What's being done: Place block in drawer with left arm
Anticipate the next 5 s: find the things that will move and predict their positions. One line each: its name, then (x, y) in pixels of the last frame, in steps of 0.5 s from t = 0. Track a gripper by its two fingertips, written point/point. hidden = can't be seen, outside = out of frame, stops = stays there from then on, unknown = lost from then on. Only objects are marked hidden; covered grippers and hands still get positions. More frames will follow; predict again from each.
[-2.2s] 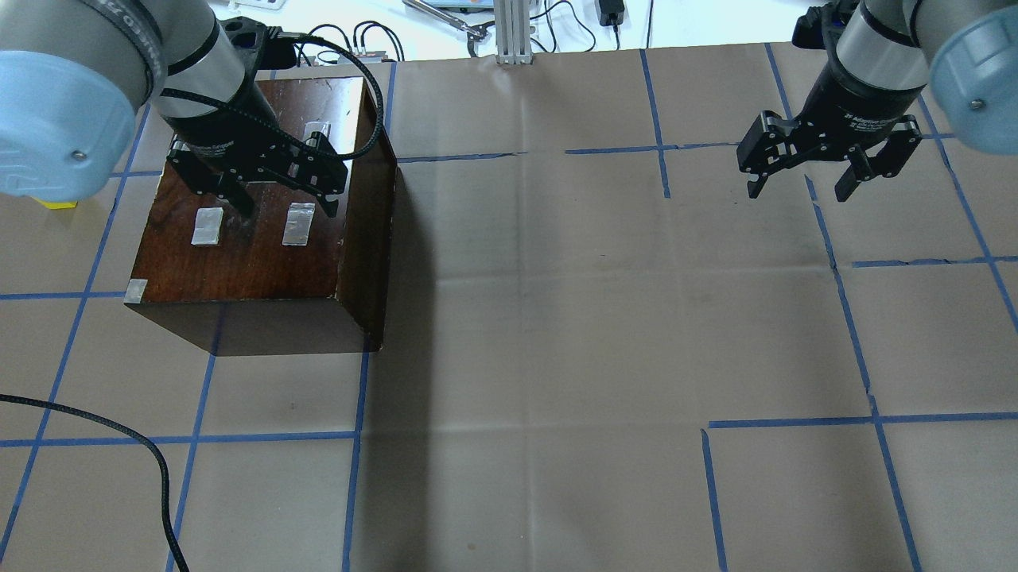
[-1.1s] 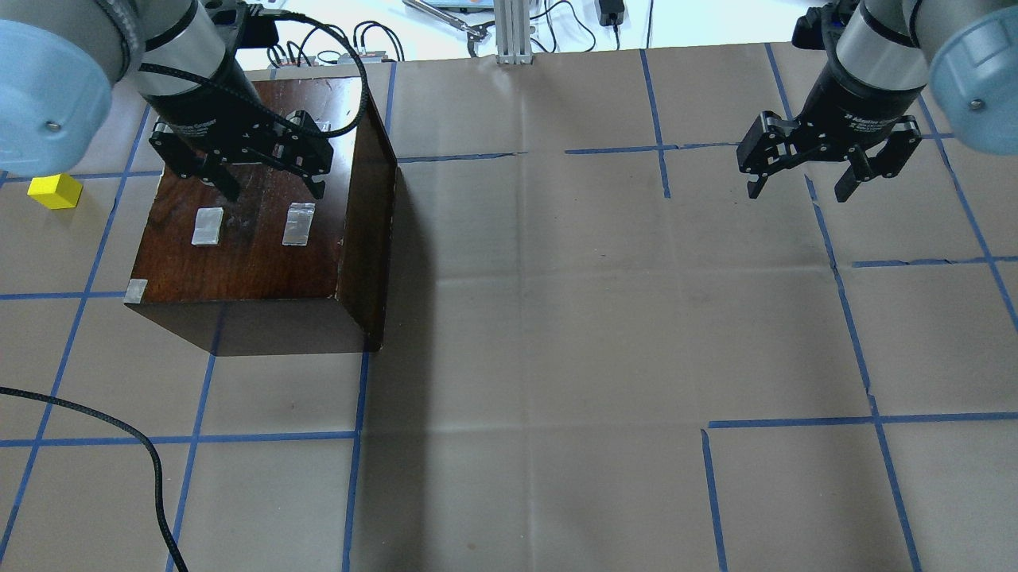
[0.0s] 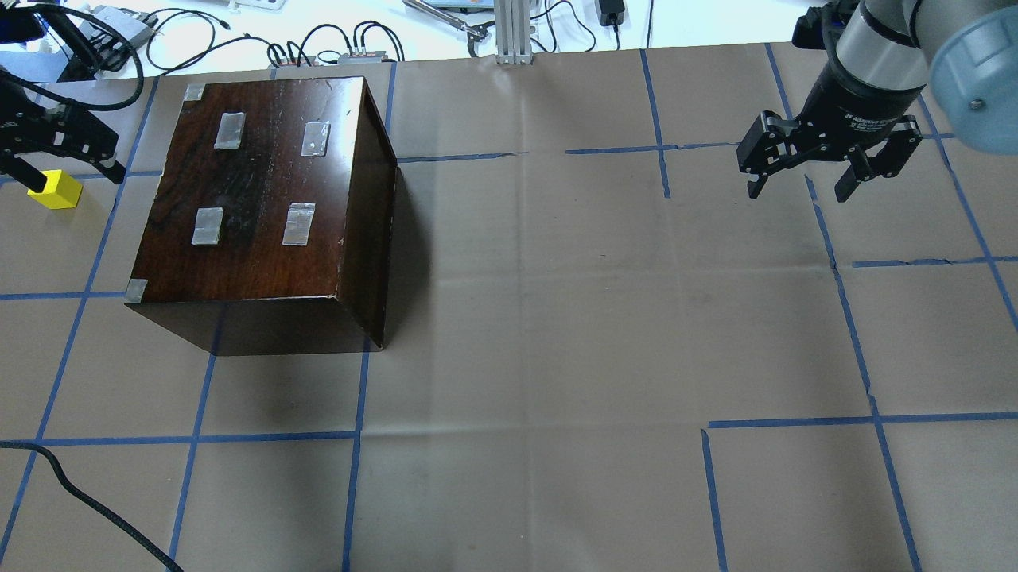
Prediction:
robot's left gripper: (44, 186)/(117, 178) (10, 182)/(75, 174) (36, 193)/(93, 182) (75, 197)/(123, 182) (97, 206)/(143, 191) (112, 214)/(155, 200) (123, 220)/(165, 205) (125, 218)/(167, 204) (117, 215)/(158, 202) (89, 224)/(130, 211) (61, 234)/(102, 222)

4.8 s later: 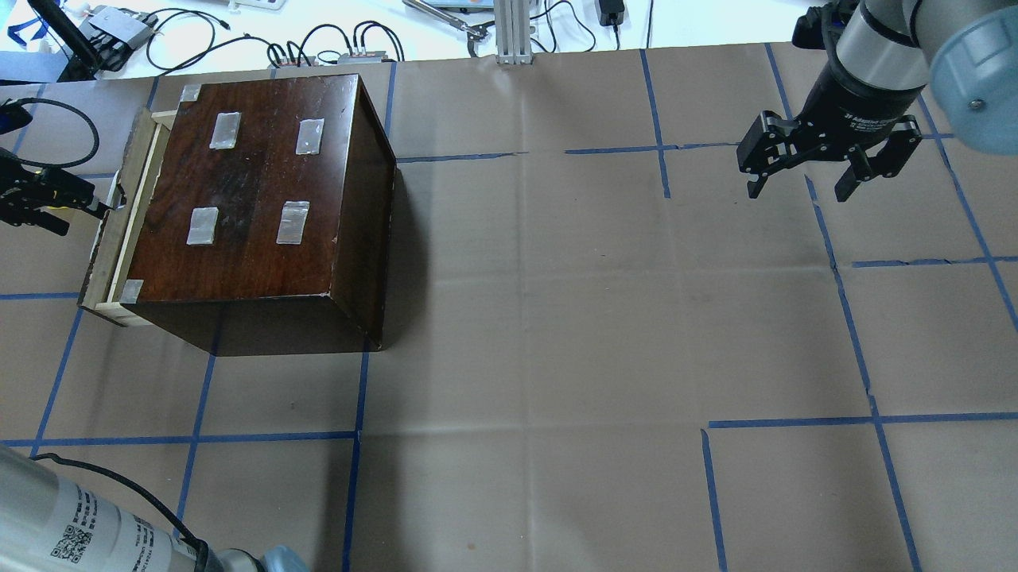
robot's left gripper: (70, 231)/(111, 218) (53, 238)/(94, 227) (50, 239)/(92, 228) (49, 238)/(91, 228) (44, 238)/(86, 228) (0, 230)/(44, 222) outside/(2, 197) outside outside/(10, 175) (1, 179)/(46, 178) (38, 189)/(81, 188)

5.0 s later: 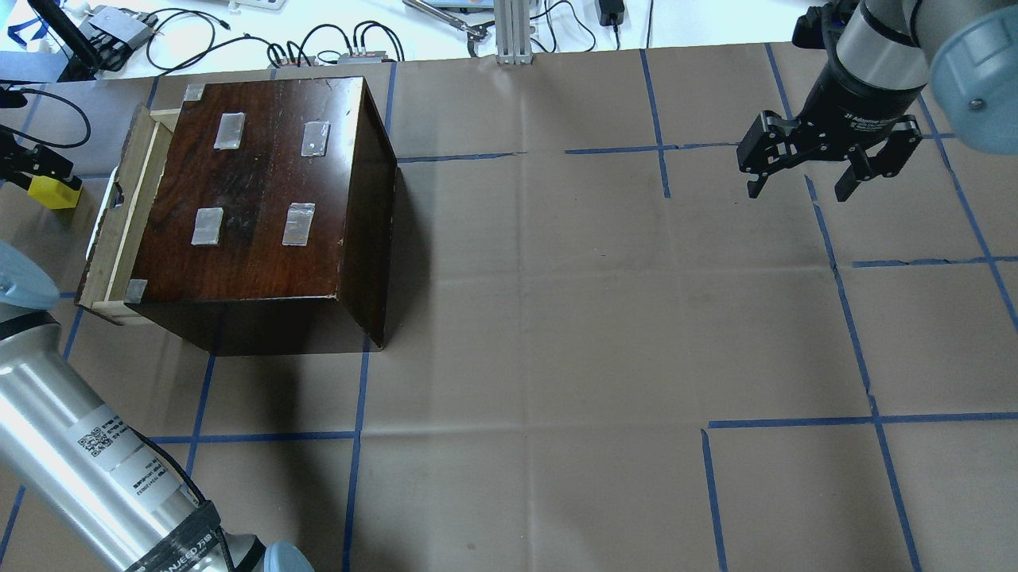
yellow block: (54, 189) (54, 189) (28, 183) (5, 177) (1, 180) (30, 198) (86, 188) (104, 186) (121, 183) stops
robot's left gripper: (37, 188)/(80, 187) (40, 187)/(77, 187) (32, 188)/(58, 188) outside/(10, 171) outside (13, 197)/(47, 194) (82, 188)/(118, 183) (103, 187)/(138, 181) (112, 185)/(147, 179) (117, 185)/(151, 179) (106, 182)/(148, 175)

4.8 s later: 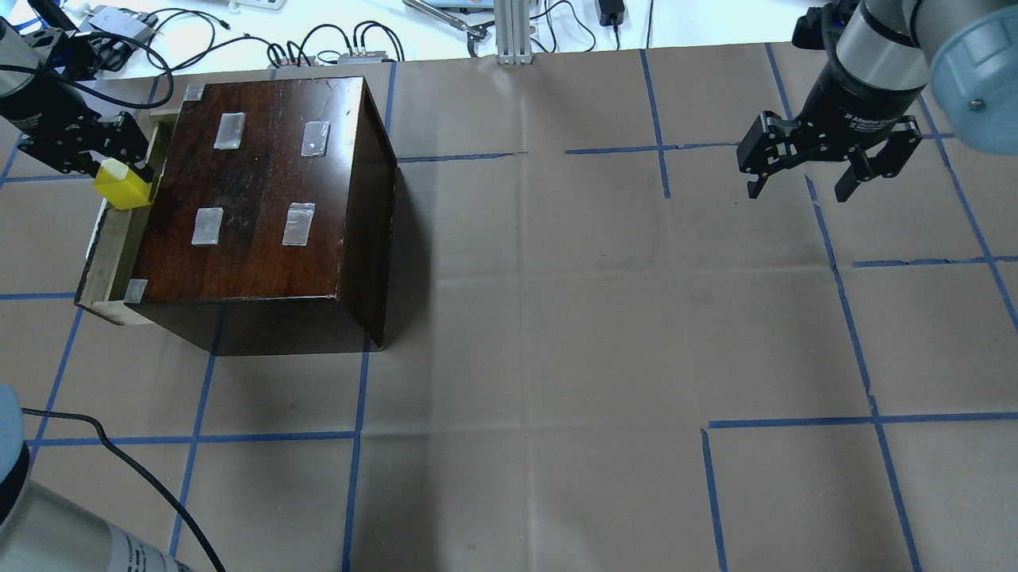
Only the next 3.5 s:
robot's left gripper: (116, 185)/(150, 179) (82, 172)/(143, 163) (63, 166)/(128, 156) (62, 159)/(134, 143) (157, 152)/(233, 131) (239, 194)/(317, 175) (248, 219)/(328, 204) (247, 225)/(327, 213)

